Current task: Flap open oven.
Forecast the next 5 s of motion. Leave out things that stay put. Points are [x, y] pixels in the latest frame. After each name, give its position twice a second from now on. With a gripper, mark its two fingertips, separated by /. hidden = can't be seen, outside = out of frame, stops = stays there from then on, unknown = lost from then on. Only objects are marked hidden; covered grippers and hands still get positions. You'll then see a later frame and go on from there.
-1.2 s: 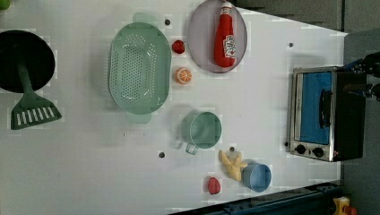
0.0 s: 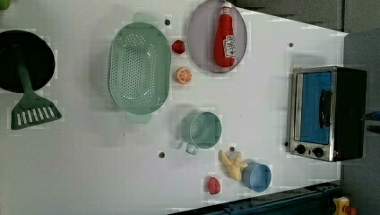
blue oven door with black handle: [315, 108] [315, 108] [315, 108] [315, 108] [315, 108] [315, 108] [315, 108] [313, 108] [305, 108] [290, 107] [282, 107]
black robot gripper: [361, 117]/[366, 128] [349, 118]/[353, 124] [340, 119]/[341, 122] [344, 117]/[344, 120] [338, 115]/[338, 118] [329, 113]/[329, 116] [326, 111]/[326, 114] [320, 110]/[320, 113] [303, 107]/[303, 110] [279, 106]/[279, 109] [261, 108]/[261, 111]

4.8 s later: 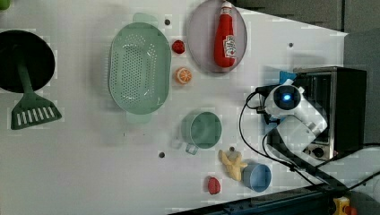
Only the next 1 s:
black robot gripper: [265, 107]/[265, 110] [256, 108]/[256, 111] [259, 103]/[259, 106]

